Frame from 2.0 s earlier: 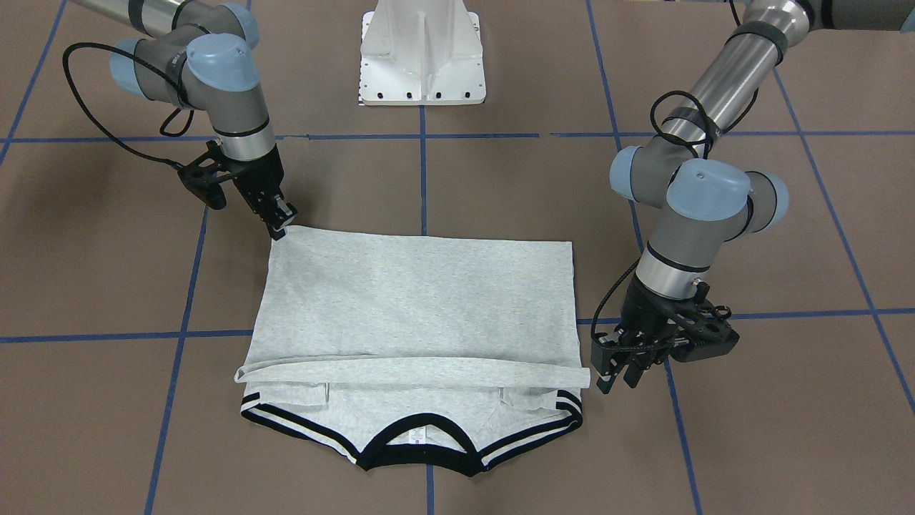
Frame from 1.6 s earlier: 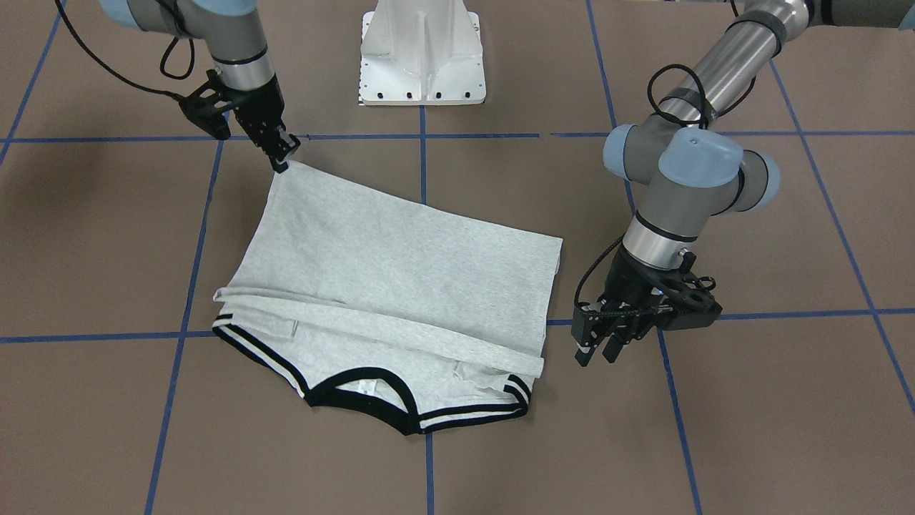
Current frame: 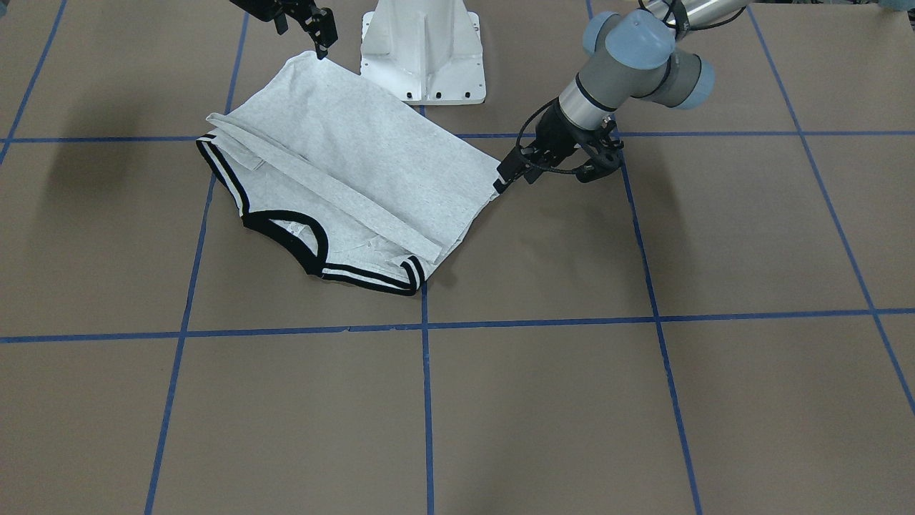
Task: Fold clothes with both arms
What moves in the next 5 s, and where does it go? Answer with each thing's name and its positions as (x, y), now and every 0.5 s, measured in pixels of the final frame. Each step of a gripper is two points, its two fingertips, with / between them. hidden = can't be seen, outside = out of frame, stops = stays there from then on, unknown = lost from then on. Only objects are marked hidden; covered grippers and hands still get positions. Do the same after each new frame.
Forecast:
grey shirt with black trim: (347, 176) (347, 176) (347, 176) (347, 176) (366, 192) (387, 220) (408, 261) (429, 303) (433, 310) stops
robot's left gripper: (525, 183)/(496, 192) (516, 167)/(489, 177) (515, 167)/(490, 177) (509, 174)/(498, 178) (521, 199)/(521, 199) (534, 292)/(533, 292) (538, 412)/(536, 413) (540, 430)/(529, 434) (581, 356)/(546, 362) (597, 333)/(563, 338) (602, 327)/(566, 333)
robot's right gripper: (321, 59)/(285, 36) (323, 110)/(287, 85) (320, 119)/(284, 94) (319, 119)/(283, 94) (318, 121)/(282, 96) (317, 123)/(281, 97) (317, 124)/(282, 98) (329, 132)/(293, 107) (364, 146)/(318, 131) (390, 165)/(339, 167) (405, 173)/(358, 182)

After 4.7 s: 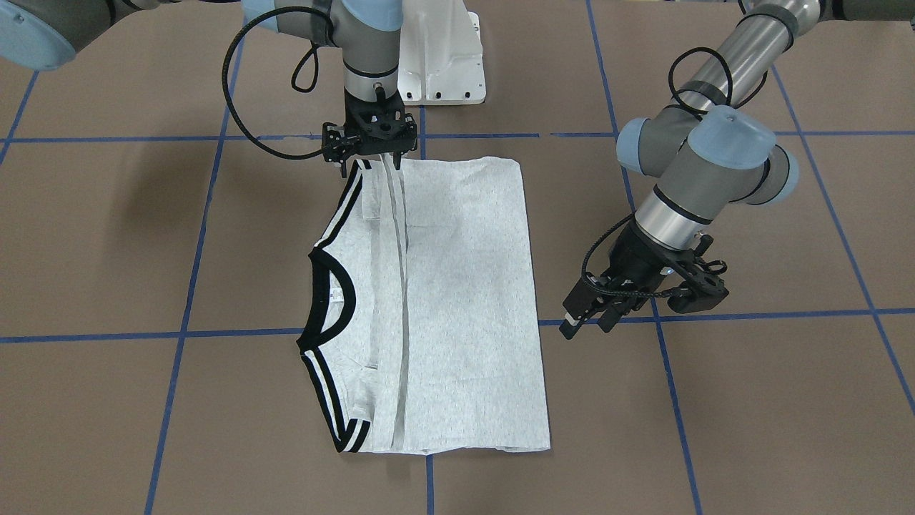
robot's right gripper: (395, 168)/(346, 175) (409, 177)/(365, 187) (406, 179)/(363, 189) (403, 175)/(361, 186) (383, 179)/(340, 189) (342, 176)/(297, 187) (375, 171)/(327, 170) (392, 169)/(352, 155) (382, 173)/(351, 153) (377, 173)/(352, 156) (367, 166)/(366, 165)

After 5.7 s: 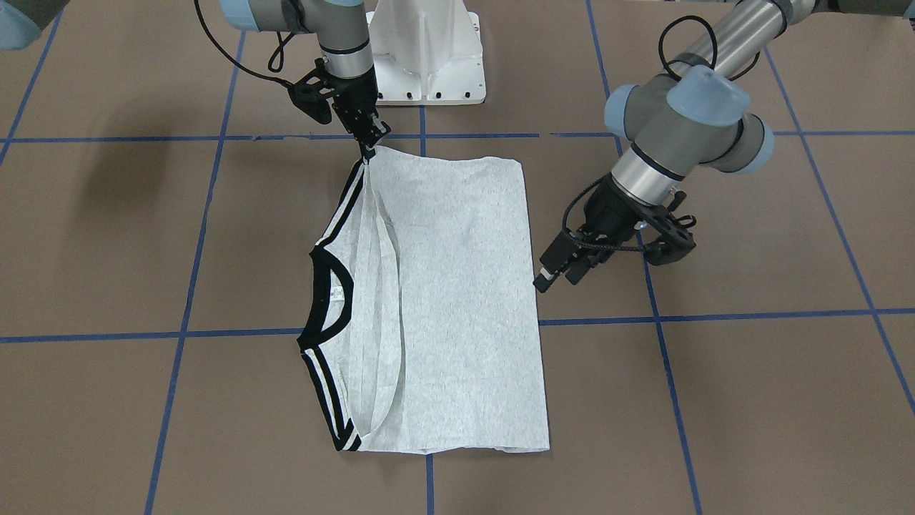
grey shirt with black trim: (433, 309) (432, 304) (430, 299) (430, 298) (430, 294) (429, 281) (428, 268) (428, 278) (429, 288) (430, 299) (429, 308)
robot's left gripper: (569, 282)/(539, 289) (535, 194)/(512, 200) (521, 167)/(502, 175) (515, 160)/(497, 167) (508, 161)/(501, 164) (502, 158)/(502, 158) (489, 124)/(489, 124) (491, 101)/(491, 101) (500, 148)/(499, 148) (520, 229)/(519, 229) (533, 302)/(532, 303)
robot's right gripper: (369, 157)/(368, 156) (361, 150)/(360, 149) (361, 148)/(359, 147) (361, 147)/(360, 147) (362, 147)/(361, 146) (364, 144)/(362, 144) (366, 125)/(365, 124) (357, 121)/(356, 121) (348, 182)/(347, 181) (350, 259)/(349, 258) (351, 323)/(350, 322)

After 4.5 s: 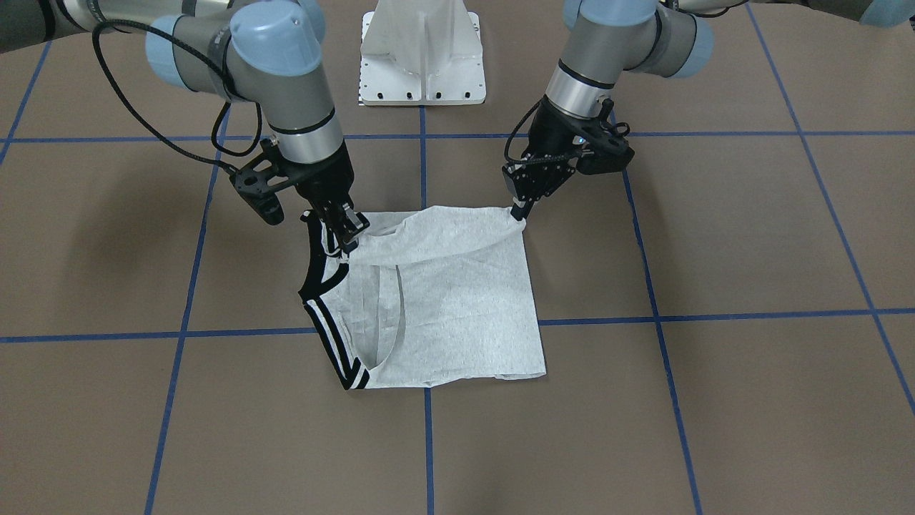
robot's left gripper: (518, 221)/(517, 221) (532, 295)/(531, 295) (578, 353)/(553, 361) (594, 356)/(560, 363) (651, 324)/(612, 318) (773, 307)/(726, 291) (887, 283)/(832, 264) outside/(909, 249) outside outside outside
robot's right gripper: (350, 251)/(348, 249) (351, 319)/(349, 317) (348, 380)/(331, 367) (301, 410)/(253, 382) (175, 375)/(119, 360) (58, 324)/outside outside outside stops

